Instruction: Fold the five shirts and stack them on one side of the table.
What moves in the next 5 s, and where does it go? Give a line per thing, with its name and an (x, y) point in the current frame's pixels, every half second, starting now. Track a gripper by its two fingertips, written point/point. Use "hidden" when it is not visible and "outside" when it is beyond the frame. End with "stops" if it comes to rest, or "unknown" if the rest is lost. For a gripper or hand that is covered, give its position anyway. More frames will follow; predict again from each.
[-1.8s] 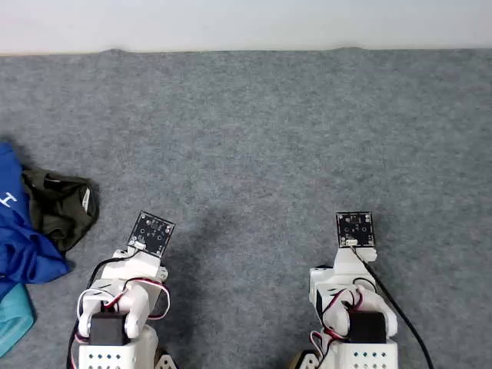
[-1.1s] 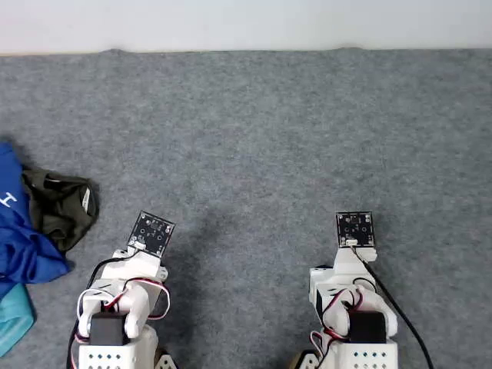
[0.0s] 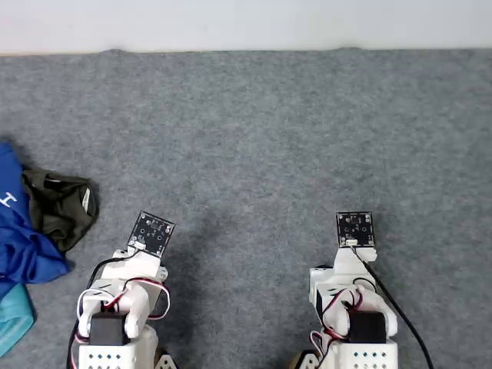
left gripper: (143, 265)/(149, 268) (143, 265)/(149, 268) (143, 265)/(149, 268) (144, 265)/(151, 268) (146, 265)/(152, 268) (143, 258)/(149, 261) (128, 217)/(134, 218) (112, 172)/(120, 172) (68, 165)/(82, 163) (36, 172)/(56, 169) (23, 183)/(50, 183)

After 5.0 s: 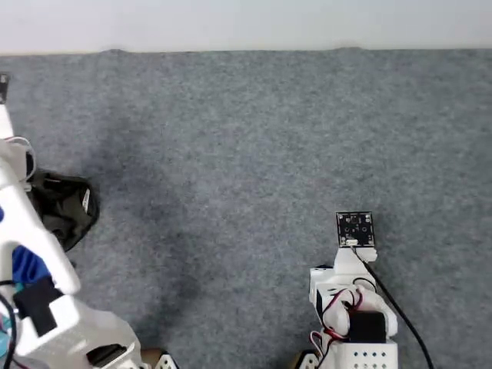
dark olive printed t-shirt: (55, 209) (55, 209) (56, 209) (68, 199) (100, 170) (145, 145) (212, 131) (274, 138) (265, 173) (257, 208) (254, 218)
royal blue t-shirt: (20, 234) (20, 234) (20, 234) (26, 233) (43, 229) (56, 221) (60, 210) stops
left gripper: (23, 183)/(50, 183) (27, 189)/(58, 198) (38, 188)/(55, 193) (52, 167)/(59, 170) (72, 106)/(81, 108) (104, 47)/(114, 49) (175, 3)/(187, 7) (296, 24)/(308, 29) (241, 87)/(250, 92) (185, 151)/(192, 154) (171, 171)/(178, 174)

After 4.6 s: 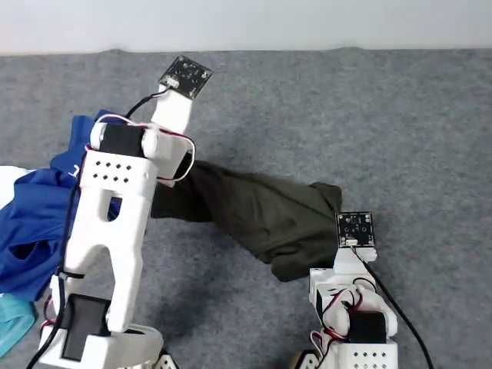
dark olive printed t-shirt: (255, 214) (253, 219) (252, 223) (243, 224) (224, 221) (205, 215) (184, 207) (164, 203) (145, 198) (138, 198) (135, 199)
left gripper: (174, 164)/(181, 167) (170, 173)/(177, 176) (167, 182)/(174, 185) (155, 184)/(162, 187) (132, 177)/(140, 179) (112, 168)/(119, 169) (89, 162)/(97, 163) (59, 164)/(67, 163) (29, 166)/(37, 164) (27, 167)/(35, 165) (32, 168)/(40, 166)
right gripper: (335, 269)/(342, 269) (343, 266)/(351, 265) (352, 262)/(359, 261) (348, 254)/(355, 252) (327, 241)/(333, 237) (314, 233)/(320, 228) (311, 232)/(317, 227) (305, 229)/(312, 224) (298, 227)/(306, 221) (275, 220)/(285, 211) (247, 212)/(261, 200)

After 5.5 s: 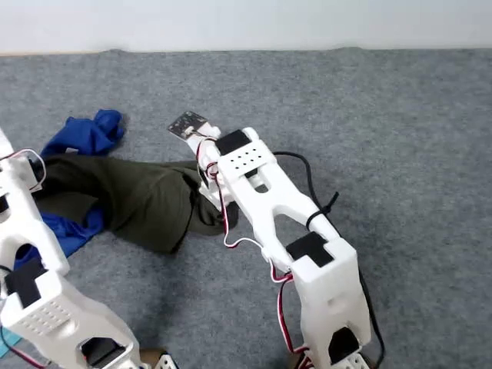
dark olive printed t-shirt: (132, 199) (132, 199) (133, 199) (133, 198) (133, 198) (133, 198) (134, 198) (148, 194) (161, 191) (174, 188) (184, 187)
left gripper: (37, 168)/(45, 167) (39, 168)/(47, 166) (41, 167)/(49, 166) (44, 167)/(51, 165) (46, 165)/(54, 164) (52, 163)/(59, 161) (54, 161)/(61, 160) (74, 151)/(81, 150) (81, 141)/(92, 141) (89, 130)/(103, 132) (90, 125)/(110, 130)
right gripper: (220, 204)/(238, 189) (219, 207)/(238, 190) (218, 211)/(239, 191) (218, 214)/(240, 193) (220, 214)/(238, 196) (223, 212)/(236, 199) (230, 208)/(235, 202) (258, 170)/(264, 165) (274, 169)/(280, 164) (290, 167)/(297, 163) (304, 166)/(310, 162)

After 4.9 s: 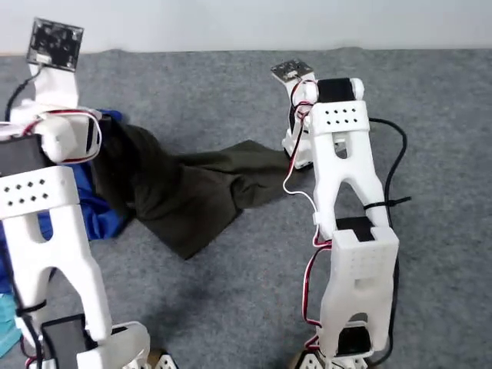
dark olive printed t-shirt: (184, 186) (180, 190) (177, 191) (177, 191) (177, 191) (177, 191) (174, 187) (178, 175) (205, 170) (224, 202) (232, 257)
left gripper: (95, 121)/(112, 125) (68, 140)/(101, 150) (90, 169)/(130, 188) (139, 208)/(176, 232) (161, 232)/(194, 255) (167, 243)/(193, 261) (172, 241)/(180, 247) (163, 197)/(170, 202) (143, 140)/(152, 145) outside outside
right gripper: (304, 166)/(310, 162) (303, 167)/(309, 163) (303, 168)/(309, 164) (303, 168)/(309, 164) (303, 168)/(309, 164) (303, 168)/(309, 164) (303, 168)/(309, 164) (312, 153)/(319, 149) (342, 113)/(351, 110) (386, 126)/(396, 125) (432, 180)/(443, 181)

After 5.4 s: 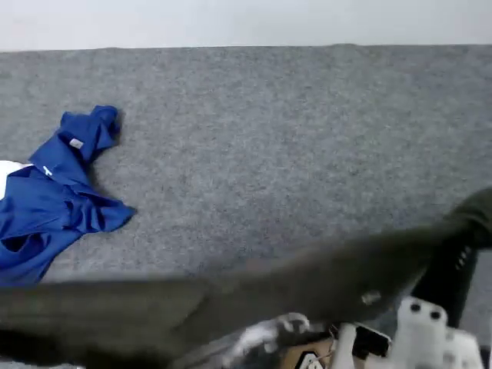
dark olive printed t-shirt: (238, 301) (238, 275) (234, 201) (169, 224) (165, 236) (161, 247) stops
left gripper: outside (0, 227)/(8, 229) (2, 100)/(14, 101) (33, 94)/(45, 96) (43, 159)/(60, 158) (46, 219)/(69, 219) (59, 236)/(88, 244) (61, 238)/(89, 247) (65, 242)/(90, 252) stops
right gripper: (469, 223)/(481, 226) (484, 215)/(490, 220) (438, 169)/(450, 168) (396, 198)/(405, 196) (340, 210)/(350, 206) (267, 199)/(280, 193) (195, 175)/(214, 168) (170, 186)/(194, 182) (169, 192)/(189, 187) (175, 194)/(186, 191) (181, 192)/(188, 190)

